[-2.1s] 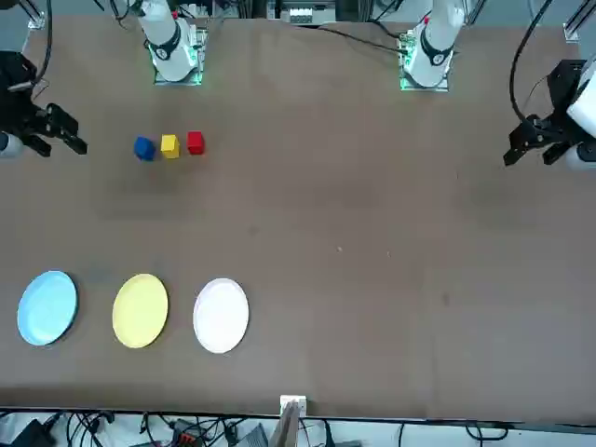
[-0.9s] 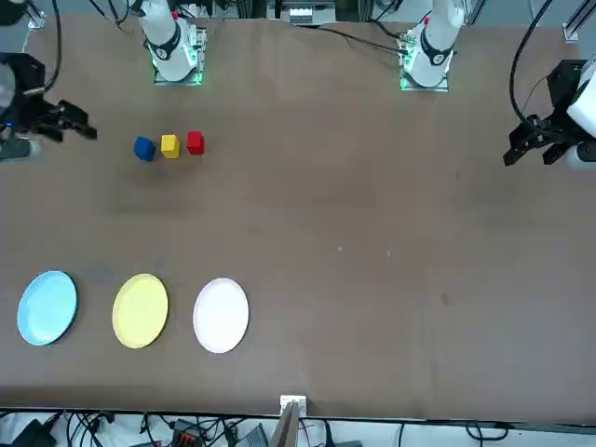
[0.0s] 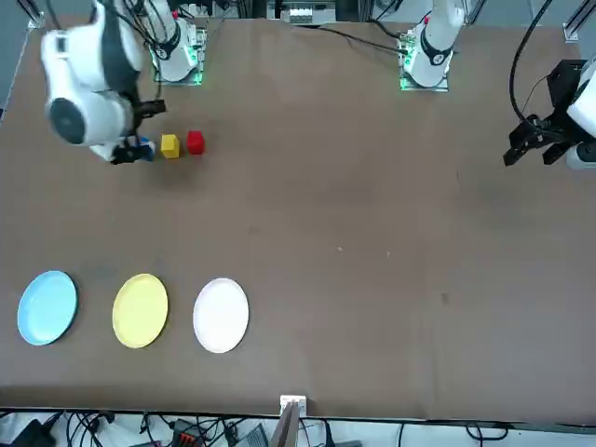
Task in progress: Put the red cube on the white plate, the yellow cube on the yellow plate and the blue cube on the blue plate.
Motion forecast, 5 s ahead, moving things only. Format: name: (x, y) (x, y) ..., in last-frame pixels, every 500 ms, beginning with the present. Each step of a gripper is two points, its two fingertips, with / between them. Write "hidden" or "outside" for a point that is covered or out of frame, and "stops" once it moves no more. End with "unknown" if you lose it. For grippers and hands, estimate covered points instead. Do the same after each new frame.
red cube: (196, 142) (196, 142) (196, 142) (195, 143) (195, 145) (195, 159) (198, 216) (201, 273) (208, 287) (214, 302) (216, 305)
left gripper: (165, 108)/(142, 114) (197, 115)/(179, 121) (203, 124)/(186, 129) (204, 130)/(186, 135) (204, 137)/(186, 141) (206, 155)/(187, 159) (210, 210)/(189, 214) (213, 264)/(192, 269) (219, 280)/(198, 284) (226, 296)/(205, 299) (211, 270)/(190, 273)

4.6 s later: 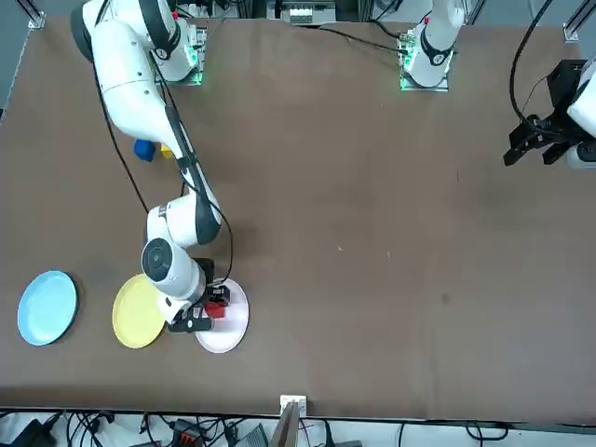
yellow cube: (170, 146) (170, 146) (170, 146) (170, 146) (170, 146) (170, 146) (170, 146) (170, 146) (166, 152) (149, 183) (130, 246)
left gripper: (227, 300)/(207, 303) (205, 259)/(184, 263) (183, 219)/(161, 223) (161, 179)/(138, 183) (167, 162)/(145, 166) (174, 145)/(153, 149) (178, 140)/(158, 143) (180, 144)/(160, 146) (176, 150)/(156, 152) (162, 182)/(139, 182) (145, 246)/(120, 246)

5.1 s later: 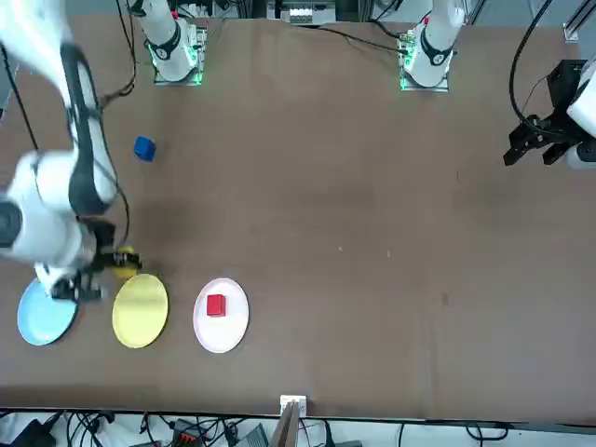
yellow cube: (125, 262) (135, 300) (139, 305) stops
left gripper: (141, 262)/(116, 262) (147, 299)/(125, 299) (152, 305)/(129, 305) (146, 305)/(120, 305) (118, 249)/(87, 251) (118, 190)/(90, 191) (133, 149)/(109, 150) (143, 138)/(121, 138) (146, 142)/(125, 142) (149, 146)/(127, 145) (153, 148)/(131, 147)

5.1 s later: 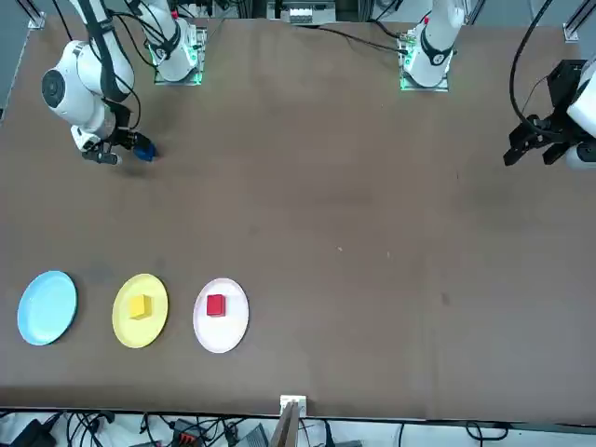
blue cube: (144, 149) (144, 149) (144, 149) (143, 151) (129, 162) (79, 197) (41, 273) (42, 289) (44, 295) stops
left gripper: (154, 149)/(131, 147) (155, 152)/(133, 148) (155, 153)/(134, 148) (154, 155)/(133, 150) (141, 165)/(119, 158) (93, 197)/(68, 191) (55, 275)/(28, 268) (57, 289)/(29, 285) (58, 295)/(30, 291) (48, 305)/(17, 304) (19, 265)/(0, 264)

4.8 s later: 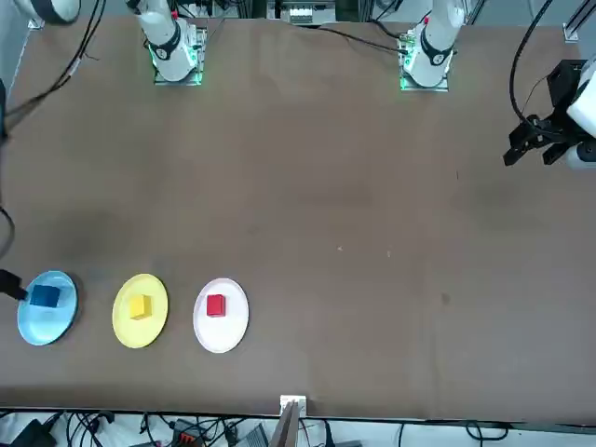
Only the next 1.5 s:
left gripper: (25, 297)/(0, 294) (12, 233)/(0, 233) (60, 211)/(35, 213) (96, 195)/(61, 197)

